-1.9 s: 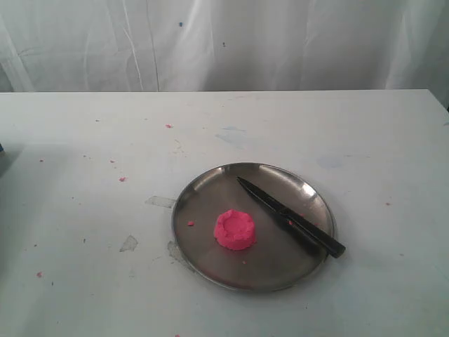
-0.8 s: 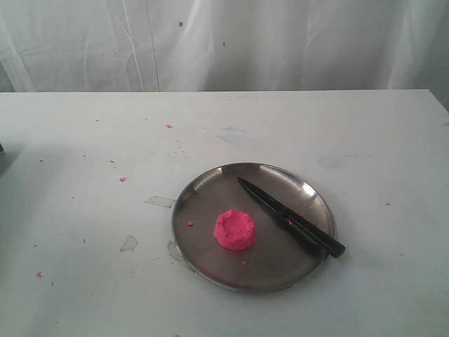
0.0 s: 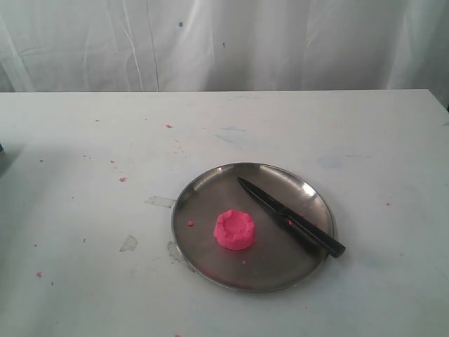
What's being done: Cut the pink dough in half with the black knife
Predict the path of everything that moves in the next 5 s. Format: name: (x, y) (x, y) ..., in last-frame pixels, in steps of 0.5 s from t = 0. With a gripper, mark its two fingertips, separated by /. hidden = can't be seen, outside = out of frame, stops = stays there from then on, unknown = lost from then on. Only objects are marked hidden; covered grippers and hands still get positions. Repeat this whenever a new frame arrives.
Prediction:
black knife: (290, 216) (290, 216) (290, 216) (290, 216) (290, 216) (290, 216) (290, 216) (290, 217) (293, 217) (303, 227) (308, 233)
robot's right gripper: outside (409, 146)/(409, 146) (324, 197)/(324, 197) (296, 213)/(314, 201) (307, 196)/(327, 192) (285, 210)/(301, 200) (287, 226)/(306, 214) (288, 234)/(304, 224) (291, 232)/(301, 226) (305, 237)/(315, 231) (312, 254)/(323, 249)

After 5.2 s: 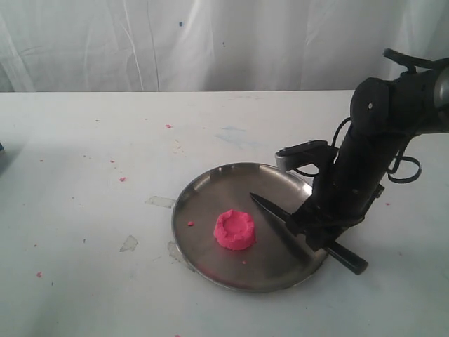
black knife: (309, 232) (309, 236) (306, 237) (304, 236) (304, 236) (304, 236) (304, 236) (304, 236) (313, 230) (308, 213) (292, 198)
robot's right gripper: (309, 248)/(321, 243) (310, 252)/(321, 246) (308, 251)/(321, 244) (304, 250)/(322, 241) (352, 192)/(373, 185) (341, 215)/(357, 221) (330, 255)/(347, 264) (324, 267)/(340, 277) (328, 269)/(335, 273) (327, 248)/(334, 251) (309, 235)/(317, 236)

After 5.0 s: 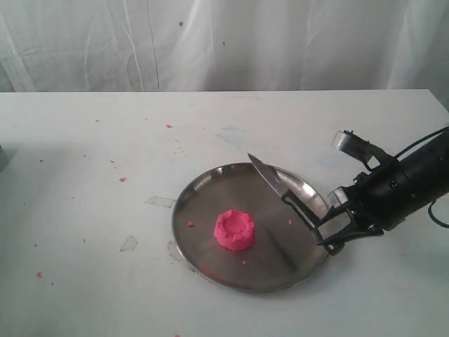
black knife: (294, 204) (284, 132) (291, 100) (295, 101) (293, 103) (292, 103) (290, 104) (296, 149) (292, 155) (280, 179) (272, 202)
pink dough: (234, 230) (234, 230) (234, 230) (234, 230) (234, 230) (234, 230) (234, 230) (234, 230) (234, 230) (243, 229) (251, 228)
robot's left gripper: outside outside outside outside outside outside (107, 169)/(109, 170) (193, 228)/(193, 230) (207, 236)/(207, 238) (225, 236)/(225, 238) (227, 226)/(228, 228)
robot's right gripper: (311, 239)/(319, 241) (291, 182)/(302, 178) (310, 157)/(323, 155) (301, 161)/(313, 161) (301, 162)/(313, 161) (301, 162)/(313, 161) (300, 162)/(313, 161) (318, 202)/(329, 197) (311, 204)/(323, 200) (292, 211)/(303, 205) (304, 245)/(314, 237)

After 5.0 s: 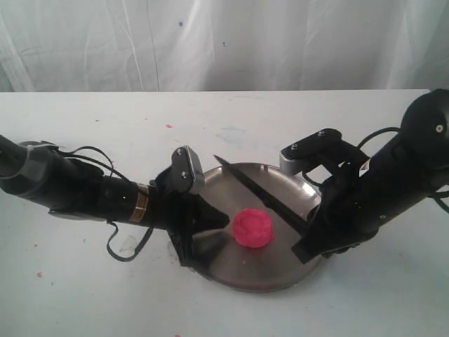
black knife: (272, 204) (274, 222) (275, 219) (277, 227) (278, 232) (277, 234) stops
robot's left gripper: (226, 221)/(227, 223) (225, 162)/(226, 164) (225, 183)/(226, 184) (230, 167)/(231, 167) (247, 185)/(248, 186) (241, 190)/(243, 192) (240, 192)/(241, 193) (237, 194)/(238, 195) (236, 195)/(237, 196) (235, 196)/(236, 197) (228, 201)/(229, 202)
robot's right gripper: (304, 247)/(314, 239) (311, 268)/(321, 259) (309, 266)/(319, 256) (311, 275)/(321, 266) (313, 280)/(323, 271) (313, 281)/(323, 272) (311, 280)/(321, 271) stops

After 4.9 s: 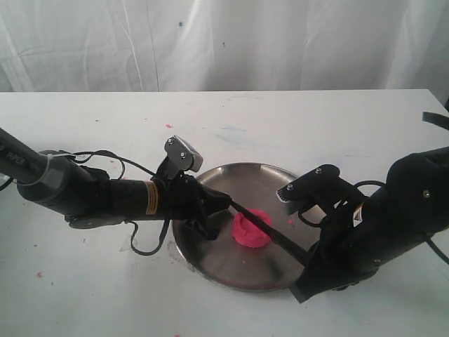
robot's left gripper: (228, 201)/(230, 202) (239, 184)/(240, 186) (231, 193)/(232, 195) (230, 195)/(231, 197) (230, 197)/(231, 198) (230, 197)/(231, 198) (244, 189)/(245, 191) (241, 192)/(242, 194) (239, 197)/(240, 198) stops
robot's right gripper: (310, 279)/(321, 270) (309, 278)/(319, 270) (308, 278)/(319, 270) (307, 276)/(318, 268) (308, 280)/(318, 272) (307, 288)/(318, 280) stops

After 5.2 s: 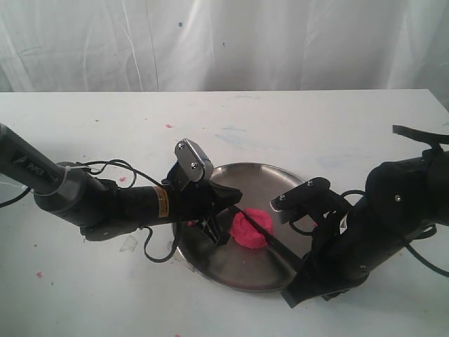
black knife: (274, 242) (274, 242) (274, 247) (275, 251) (275, 251) (275, 252) (274, 252) (275, 256) (269, 265) (274, 260) (281, 252)
pink dough: (251, 228) (251, 228) (251, 230) (250, 231) (250, 231) (250, 231) (250, 232) (249, 233) (244, 239) (245, 238) (248, 236)
robot's left gripper: (239, 198)/(241, 200) (239, 198)/(240, 200) (237, 201)/(238, 203) (237, 204)/(238, 206) (237, 205)/(238, 206) (237, 205)/(238, 207) (235, 161)/(236, 163) (151, 96)/(153, 98) outside outside (12, 190)/(15, 192)
robot's right gripper: (307, 290)/(317, 282) (307, 291)/(317, 283) (310, 301)/(320, 293) (307, 311)/(317, 303) (306, 311)/(316, 304) (305, 311)/(315, 304) (304, 315)/(314, 308) (306, 318)/(316, 311) (299, 324)/(310, 317) (304, 319)/(314, 312) (326, 296)/(336, 289)

